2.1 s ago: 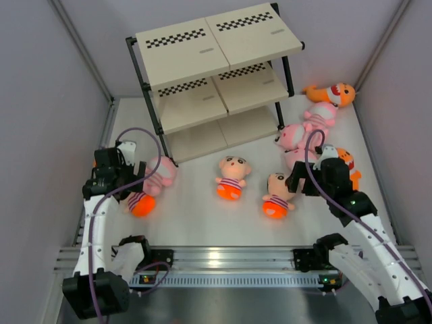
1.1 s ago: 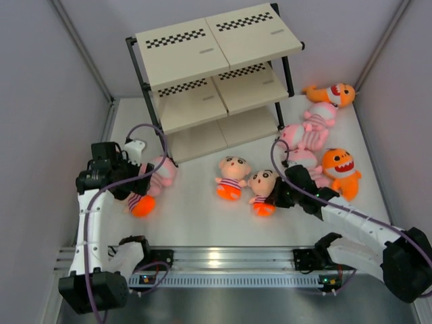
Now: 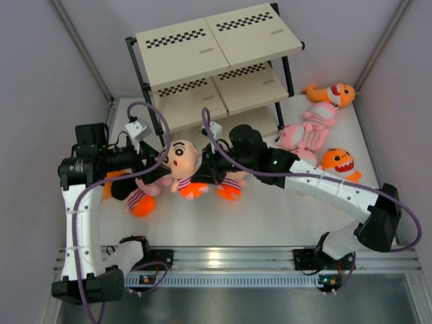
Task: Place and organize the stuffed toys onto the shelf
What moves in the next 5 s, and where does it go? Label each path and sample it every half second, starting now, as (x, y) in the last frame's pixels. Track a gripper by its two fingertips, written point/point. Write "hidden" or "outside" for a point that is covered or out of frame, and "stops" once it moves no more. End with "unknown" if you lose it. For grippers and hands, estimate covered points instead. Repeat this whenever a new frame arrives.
boy doll with orange shorts: (184, 167) (182, 165) (182, 162) (183, 154) (189, 115) (219, 70) (240, 43) (259, 18) (261, 15) stops
robot's left gripper: (161, 154)/(171, 170) (165, 159)/(165, 159) (165, 158)/(165, 158) (165, 158)/(165, 158) (140, 134)/(161, 150) (135, 132)/(157, 148) (137, 137)/(158, 151) (137, 140)/(159, 154) (138, 141)/(159, 154) (141, 147)/(161, 160) (130, 172)/(151, 182)
robot's right gripper: (191, 179)/(192, 179) (204, 177)/(213, 163) (201, 204)/(199, 181) (193, 180)/(193, 179) (201, 140)/(201, 139) (235, 89)/(235, 89) (262, 64)/(262, 63) (265, 39)/(265, 38) (266, 40)/(270, 27) (251, 79)/(272, 45) (224, 205)/(230, 186)

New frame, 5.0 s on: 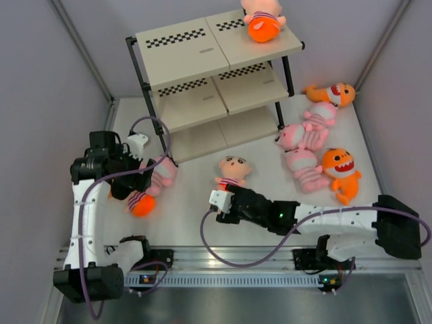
boy doll with orange shorts: (232, 177) (230, 176) (216, 172) (189, 152) (171, 141) (163, 122) (156, 85) (162, 53) (162, 35) stops
robot's left gripper: (129, 173)/(150, 184) (122, 181)/(144, 191) (132, 175)/(152, 188) (155, 140)/(167, 164) (161, 133)/(170, 161) (164, 137)/(164, 137) (157, 90)/(157, 90) (164, 55)/(164, 55) (156, 32)/(169, 53) (137, 50)/(157, 75) (113, 152)/(133, 163)
robot's right gripper: (223, 207)/(229, 190) (227, 200)/(231, 189) (225, 182)/(225, 182) (204, 164)/(204, 164) (184, 154)/(184, 153) (175, 144)/(176, 141) (205, 154)/(213, 131) (215, 165)/(223, 146) (215, 166)/(224, 147) (216, 171)/(226, 151) (217, 181)/(225, 161)

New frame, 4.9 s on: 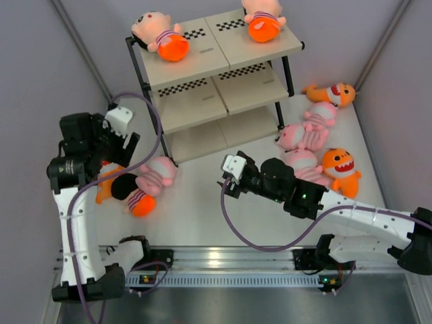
boy doll with orange shorts: (133, 195) (133, 195) (132, 188) (136, 153) (149, 145) (163, 145) (163, 142) (172, 119) (202, 41) (211, 29) (203, 25)
pink striped plush: (157, 176) (157, 176) (156, 177) (159, 185) stops
robot's left gripper: (110, 138)/(133, 149) (107, 178)/(124, 182) (122, 183)/(124, 183) (113, 144)/(113, 144) (142, 132)/(142, 132) (143, 131)/(143, 131) (143, 131)/(143, 131) (136, 119)/(148, 139) (134, 119)/(147, 137) (135, 123)/(147, 138) (135, 125)/(148, 139)
robot's right gripper: (218, 180)/(226, 160) (215, 187)/(222, 168) (216, 190)/(223, 171) (209, 188)/(215, 169) (197, 178)/(205, 155) (176, 184)/(180, 164) (174, 167)/(174, 167) (200, 130)/(200, 130) (231, 51)/(231, 50) (237, 41)/(237, 40) (235, 45)/(239, 35)

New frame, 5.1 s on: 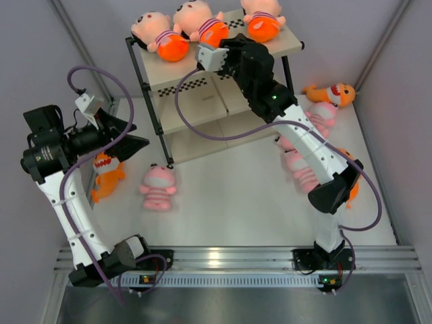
pink striped plush: (305, 169) (305, 169) (305, 169) (305, 170) (304, 167) (304, 146) (290, 120) (271, 91) (261, 75) stops
robot's left gripper: (136, 126)/(148, 140) (130, 138)/(145, 147) (125, 166)/(141, 173) (125, 170)/(141, 176) (124, 170)/(140, 177) stops
robot's right gripper: (234, 46)/(238, 35) (237, 54)/(247, 39) (279, 142)/(296, 137) (312, 180)/(325, 188) (309, 181)/(310, 182) (313, 164)/(313, 165) (302, 138)/(302, 139) (282, 103)/(283, 103) (269, 88)/(270, 88) (278, 84)/(290, 98) (317, 136)/(329, 149)

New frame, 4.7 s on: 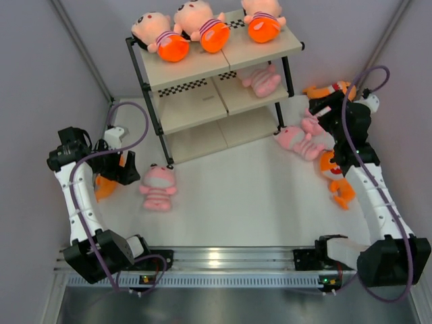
pink striped plush: (298, 142) (298, 142) (296, 141) (287, 125) (235, 111) (231, 95) (226, 84) stops
robot's right gripper: (311, 101)/(325, 115) (313, 141)/(324, 154) (308, 151)/(310, 154) (301, 135)/(301, 135) (249, 121)/(249, 122) (236, 103)/(236, 104) (235, 92)/(238, 104) (244, 93)/(252, 107) (319, 120)/(326, 135) (315, 122)/(321, 136) (317, 130)/(318, 131)

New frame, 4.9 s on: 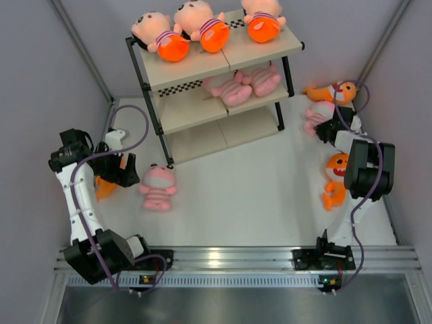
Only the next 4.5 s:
pink striped plush: (321, 117) (324, 120) (300, 127) (241, 119) (207, 100) (196, 94) (177, 103) (195, 96) (200, 91) (195, 90)
robot's right gripper: (316, 130)/(316, 131) (321, 134)/(322, 135) (302, 144)/(302, 144) (253, 140)/(254, 140) (214, 114)/(214, 115) (201, 107)/(201, 107) (186, 121)/(187, 121) (201, 109)/(202, 109) (211, 105)/(211, 105) (198, 104)/(203, 107)

